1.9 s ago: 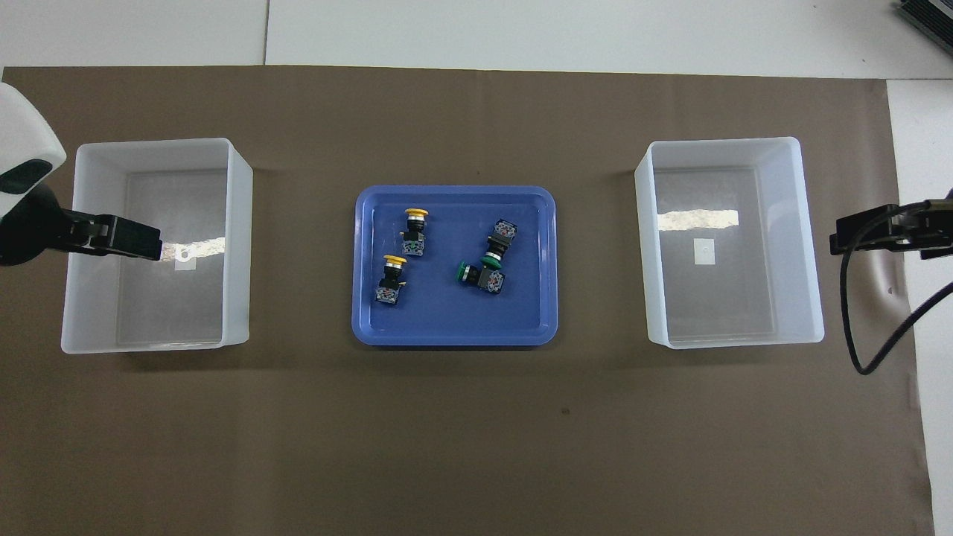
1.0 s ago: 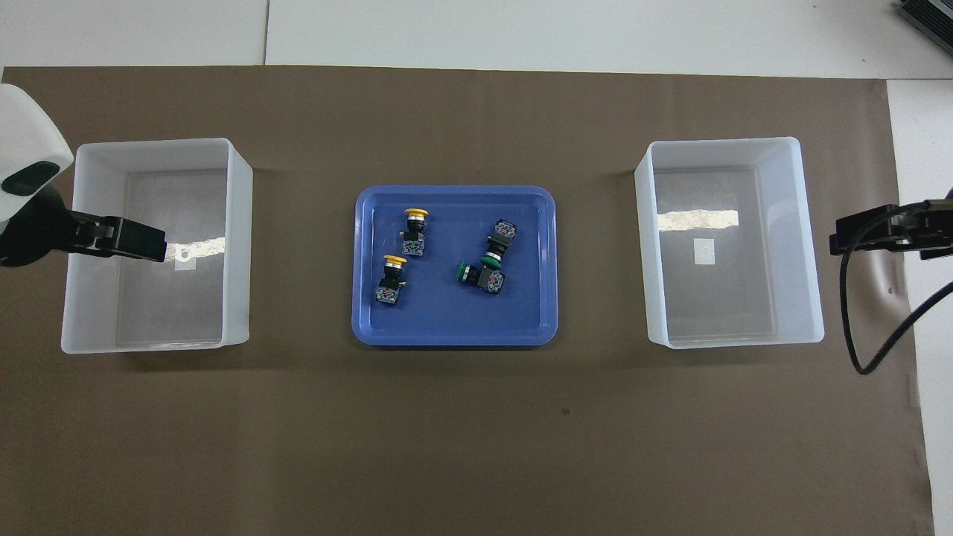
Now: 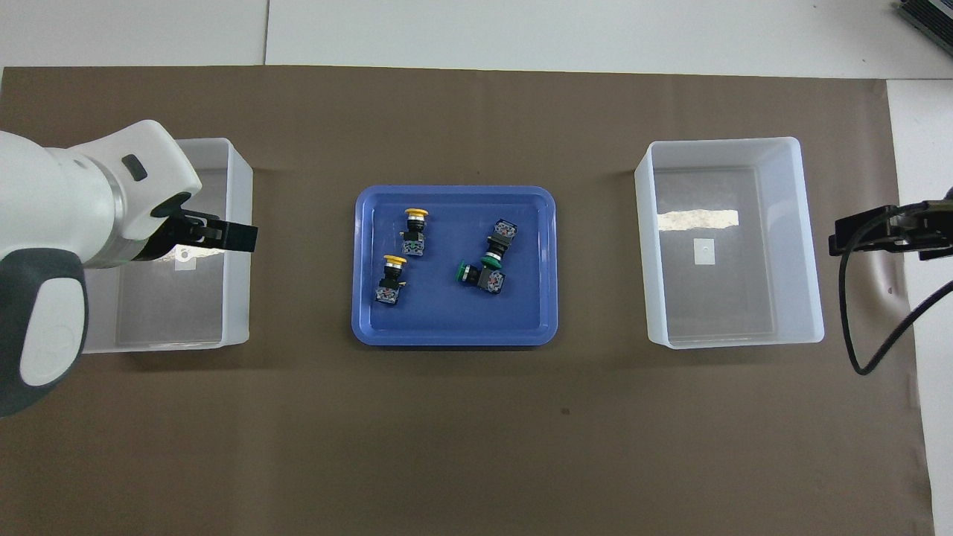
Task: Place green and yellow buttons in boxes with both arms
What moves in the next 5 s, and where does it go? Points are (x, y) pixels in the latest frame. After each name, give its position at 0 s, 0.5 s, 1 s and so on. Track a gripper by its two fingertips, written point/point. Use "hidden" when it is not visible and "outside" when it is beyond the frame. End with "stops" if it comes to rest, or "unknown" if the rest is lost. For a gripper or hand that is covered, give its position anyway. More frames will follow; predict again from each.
yellow button: (390, 280) (390, 280) (390, 280) hidden hidden hidden (337, 232) (278, 202) (207, 197) (181, 204) (172, 207)
robot's left gripper: (256, 235)/(185, 222) (360, 262)/(300, 250) (400, 274)/(346, 262) (427, 285)/(378, 273) (435, 283)/(387, 272) (419, 272)/(402, 269) (340, 214)/(319, 214) (262, 187)/(241, 187) (190, 199)/(169, 198) (185, 199)/(166, 199) (203, 194)/(185, 194)
robot's right gripper: (922, 249)/(837, 245) (921, 251)/(836, 247) (920, 252)/(835, 248) (920, 252)/(835, 248) (919, 254)/(834, 250) (919, 254)/(835, 250) (876, 242)/(795, 230) (727, 227)/(657, 204) (591, 228)/(536, 206) (539, 245)/(489, 223) (528, 248)/(481, 228)

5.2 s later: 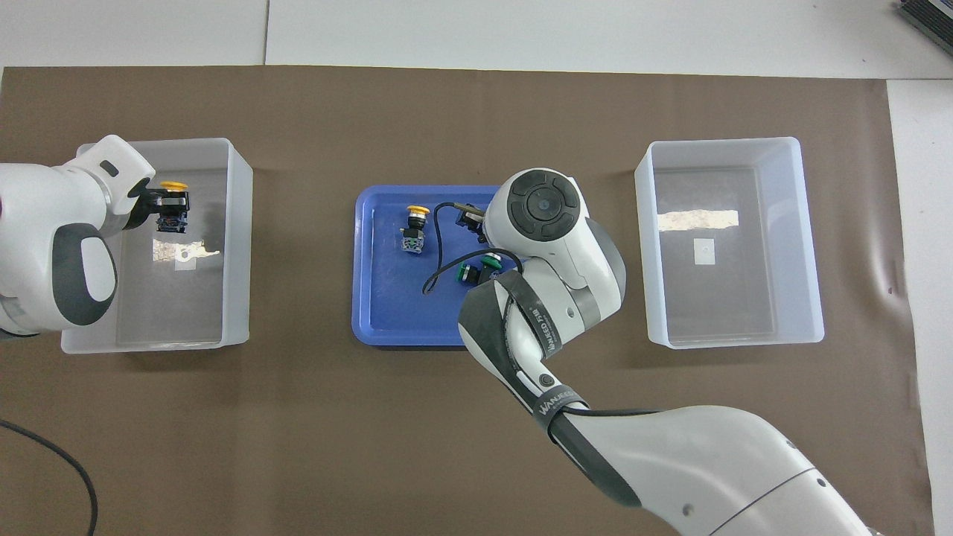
yellow button: (173, 207) (192, 198) (192, 199) hidden (192, 199) (192, 199) (192, 199) (192, 199) hidden (192, 199) (192, 199)
yellow button: (414, 231) (414, 231) (414, 231) (414, 231) (414, 231) hidden hidden (398, 218) (286, 173) (177, 171) (152, 186)
green button: (499, 243) hidden (533, 212) (688, 182) (736, 196) (716, 205) (712, 206) (706, 208) hidden (706, 208) (706, 208)
robot's left gripper: (205, 193)/(187, 193) (210, 182)/(168, 183) (191, 170)/(131, 168) (318, 185)/(260, 182) (420, 234)/(368, 229) (444, 241)/(396, 235) (437, 236)/(399, 230) (420, 224)/(397, 220) (291, 176)/(264, 175) (181, 181)/(153, 182) (167, 196)/(141, 197)
robot's right gripper: (524, 252)/(479, 233) (510, 251)/(490, 243) (551, 217)/(528, 207) (710, 188)/(682, 184) (744, 205)/(720, 204) (725, 211)/(702, 210) (739, 208)/(689, 205) (724, 199)/(667, 202) (624, 212)/(568, 222) (549, 239)/(499, 258) (519, 253)/(477, 282)

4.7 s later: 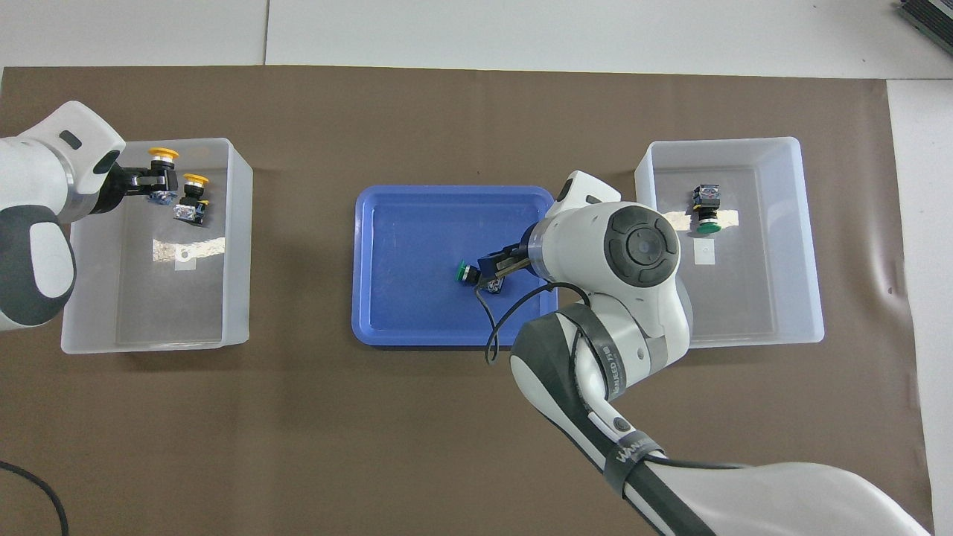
yellow button: (162, 176) (148, 191) (155, 193) (162, 195) stops
green button: (481, 277) (481, 277) (481, 277) (481, 277) (481, 277) (573, 237) (671, 216) (708, 245) (697, 265) (696, 269) (695, 272)
robot's left gripper: (168, 189)/(140, 190) (169, 197)/(144, 198) (174, 197)/(150, 198) (183, 179)/(129, 179) (189, 203)/(130, 198) (211, 243)/(143, 234) (165, 220)/(85, 207) (150, 241)/(69, 230) (136, 254)/(53, 244) (130, 258)/(46, 249) (137, 267)/(56, 257)
robot's right gripper: (540, 243)/(493, 267) (518, 257)/(479, 289) (513, 263)/(477, 298) (507, 264)/(474, 296) (497, 268)/(480, 283) (567, 229)/(545, 240) (700, 209)/(676, 216) (728, 251)/(706, 258) (716, 265)/(695, 272) (733, 255)/(688, 270) (769, 217)/(713, 223)

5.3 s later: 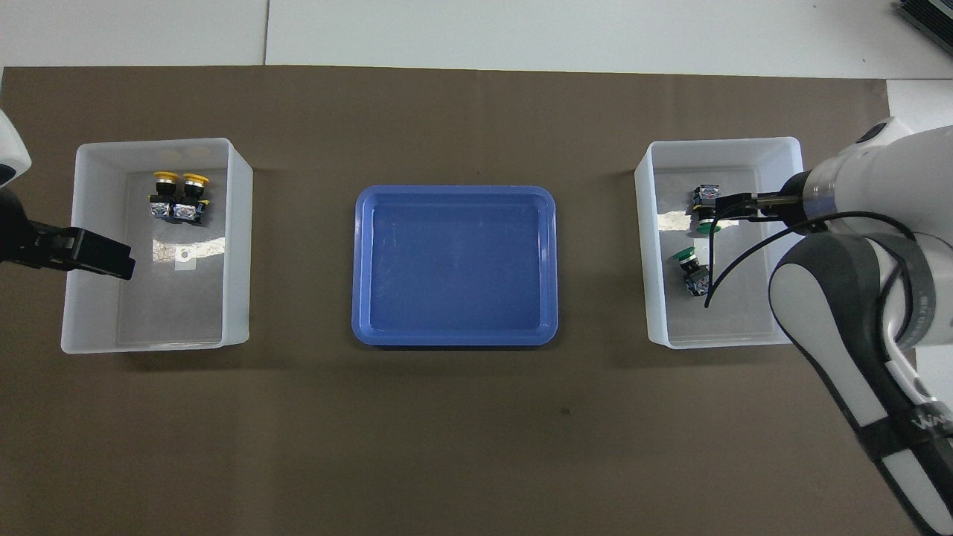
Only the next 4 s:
robot's right gripper: (785, 213)/(724, 213) (834, 207)/(761, 202) (929, 228)/(846, 219) outside/(870, 239) (947, 242)/(860, 244) (950, 247)/(865, 248) (943, 256)/(859, 257) (931, 254)/(847, 255) (930, 254)/(847, 256)

